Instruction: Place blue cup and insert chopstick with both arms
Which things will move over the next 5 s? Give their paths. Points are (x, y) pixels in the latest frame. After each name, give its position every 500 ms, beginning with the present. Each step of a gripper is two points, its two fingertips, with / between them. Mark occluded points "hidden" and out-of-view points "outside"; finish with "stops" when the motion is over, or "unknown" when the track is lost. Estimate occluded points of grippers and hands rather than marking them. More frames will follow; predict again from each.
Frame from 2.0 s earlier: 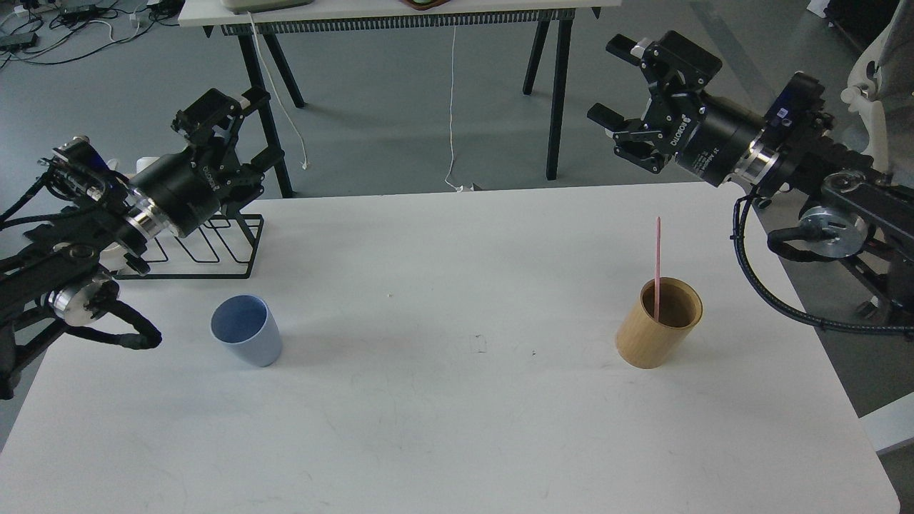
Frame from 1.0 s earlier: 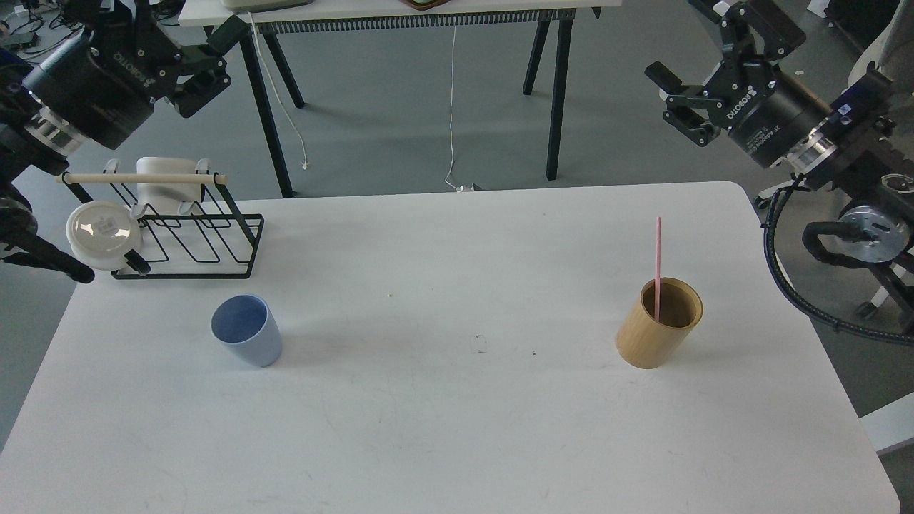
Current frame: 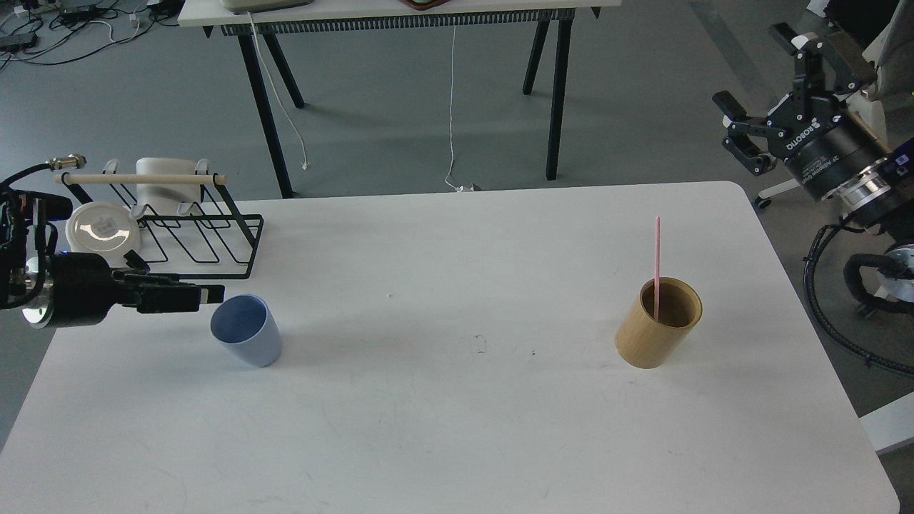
blue cup: (247, 331) (247, 331) (247, 331) (247, 331) (246, 329) (258, 320) (306, 291) (446, 274) (402, 308) (422, 315) (465, 327)
robot's left gripper: (216, 291)/(173, 280) (233, 297)/(190, 287) (232, 302)/(193, 291) (236, 316)/(204, 308) (236, 305)/(221, 301) (239, 300)/(239, 300) (281, 252)/(281, 252) (432, 245)/(432, 245) (393, 278)/(393, 278) (408, 284)/(408, 284) (455, 296)/(455, 296)
robot's right gripper: (774, 31)/(721, 93) (785, 35)/(732, 97) (787, 34)/(734, 96) (790, 45)/(738, 106) (798, 50)/(746, 110) (800, 54)/(748, 114) (873, 40)/(807, 101) outside/(907, 159) outside/(894, 157) outside/(880, 162) outside/(875, 164)

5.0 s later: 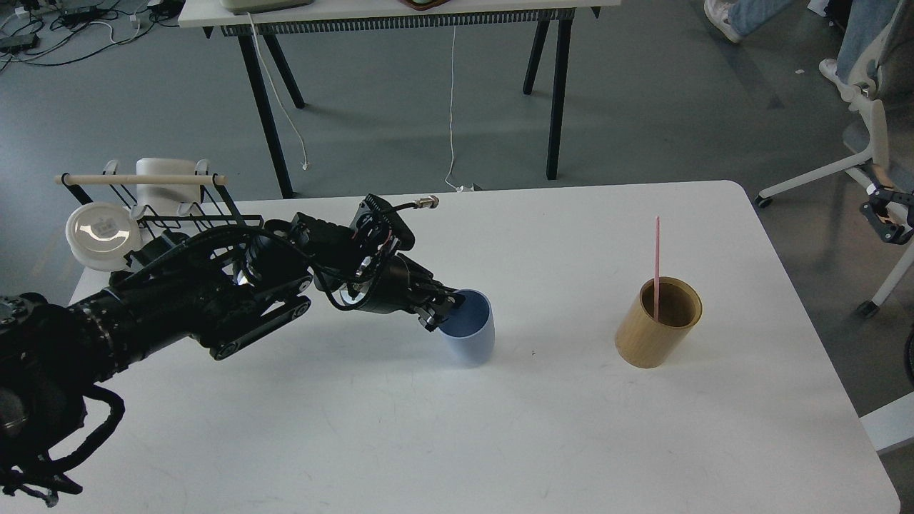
pink chopstick: (657, 283) (657, 283) (657, 283) (657, 283) (657, 283) (657, 283) (657, 283) (657, 283) (656, 282) (652, 278) (654, 260)
robot's left gripper: (456, 296)/(456, 296) (458, 294)/(455, 291) (456, 296)/(450, 289) (484, 279)/(450, 259) (471, 133)/(446, 158) outside/(320, 44) (299, 1)/(321, 62) (298, 8)/(320, 67) (300, 12)/(321, 71) stops
robot's right gripper: outside/(875, 164) outside/(872, 163) outside/(872, 163) outside/(871, 164) (787, 120)/(780, 168) (692, 238)/(729, 236) (647, 249)/(673, 245) (649, 248)/(664, 246) (653, 248)/(658, 247) (652, 246)/(656, 245) (656, 225)/(659, 225)

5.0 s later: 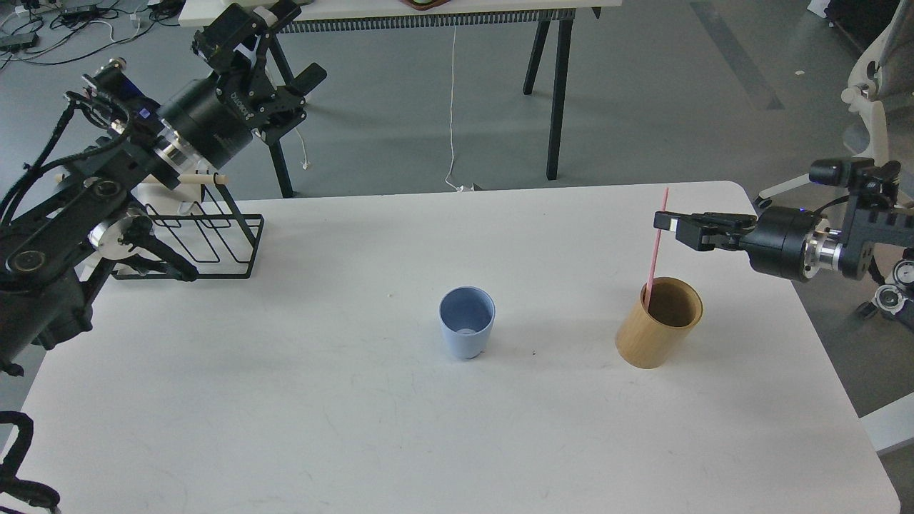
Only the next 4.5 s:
pink chopstick: (654, 260) (665, 238) (668, 183) (529, 173) (500, 201) (480, 231) (465, 254) (463, 267) (461, 277) (461, 277)
robot's left gripper: (301, 15)/(322, 74) (304, 18)/(324, 76) (304, 22)/(324, 80) (263, 72)/(281, 125) (260, 95)/(276, 146) (264, 98)/(280, 149) (263, 102)/(279, 153) (264, 102)/(279, 153) (290, 100)/(308, 151) (266, 122)/(291, 172)
robot's right gripper: (657, 224)/(660, 224) (677, 192)/(677, 192) (688, 133)/(688, 133) (538, 117)/(538, 117) (486, 169)/(486, 169) (465, 181)/(465, 181) (456, 213)/(469, 204) (442, 178)/(476, 163) (623, 90)/(607, 143) (647, 92)/(615, 151)

